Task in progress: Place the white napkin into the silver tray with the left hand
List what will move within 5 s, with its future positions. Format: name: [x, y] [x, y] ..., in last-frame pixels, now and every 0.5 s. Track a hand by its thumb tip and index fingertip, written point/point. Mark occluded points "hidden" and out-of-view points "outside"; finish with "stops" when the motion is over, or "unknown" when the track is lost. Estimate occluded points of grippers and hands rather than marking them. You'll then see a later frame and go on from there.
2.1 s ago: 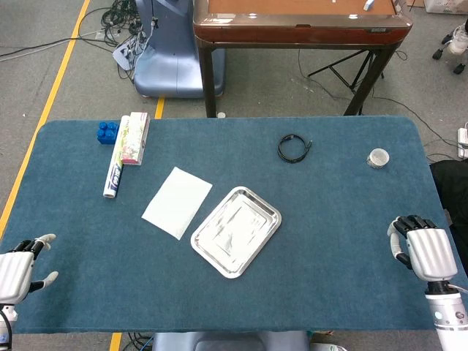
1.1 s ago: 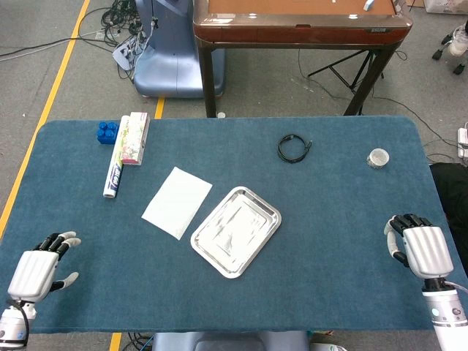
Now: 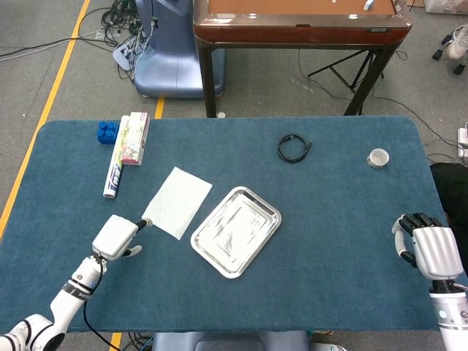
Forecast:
left robot hand: [140, 247]/[151, 222] [156, 242]/[165, 222] [156, 240]/[166, 220] [159, 239]/[168, 222] [160, 236]/[168, 221] [161, 235]/[168, 220] [161, 234]/[168, 219] [161, 233]/[168, 219] [163, 232]/[169, 219] [166, 231]/[170, 220] [169, 229]/[172, 222]

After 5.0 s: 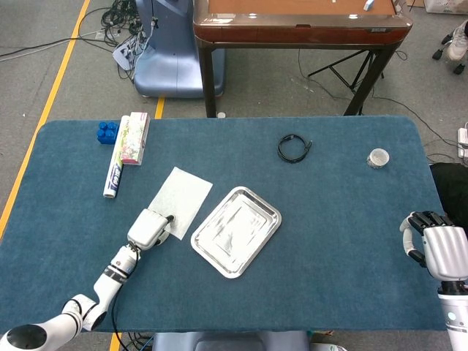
white napkin: [178, 202] [179, 202] [177, 201] [177, 200] [182, 201] [191, 207] [202, 216] [213, 227] [219, 233] [222, 236] [224, 236]
left robot hand: [169, 229]/[172, 222] [170, 228]/[172, 222] [167, 226]/[170, 220] [167, 223]/[169, 217] [172, 223]/[175, 216] [181, 228]/[184, 221] [190, 236]/[193, 230] [198, 248]/[200, 242] [203, 255]/[206, 250] [206, 259]/[210, 254] [209, 260]/[212, 254]

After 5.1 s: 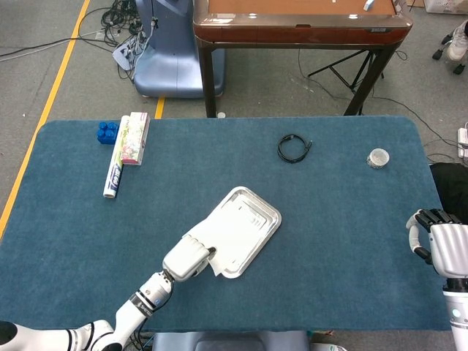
white napkin: [224, 236] [227, 234] [228, 233] [231, 232] [234, 232] stops
left robot hand: [209, 260]/[213, 254] [211, 260]/[217, 253] [211, 258]/[219, 246] [214, 259]/[223, 245] [218, 261]/[228, 246] [218, 260]/[232, 241] [217, 259]/[233, 237] [213, 258]/[228, 234] [208, 255]/[220, 234] [204, 253]/[212, 235] [206, 254]/[212, 238]

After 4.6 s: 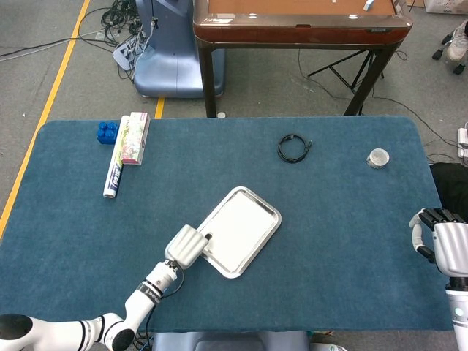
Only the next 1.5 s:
left robot hand: [203, 253]/[211, 235] [206, 255]/[212, 239] [203, 253]/[213, 235] [160, 236]/[174, 212]

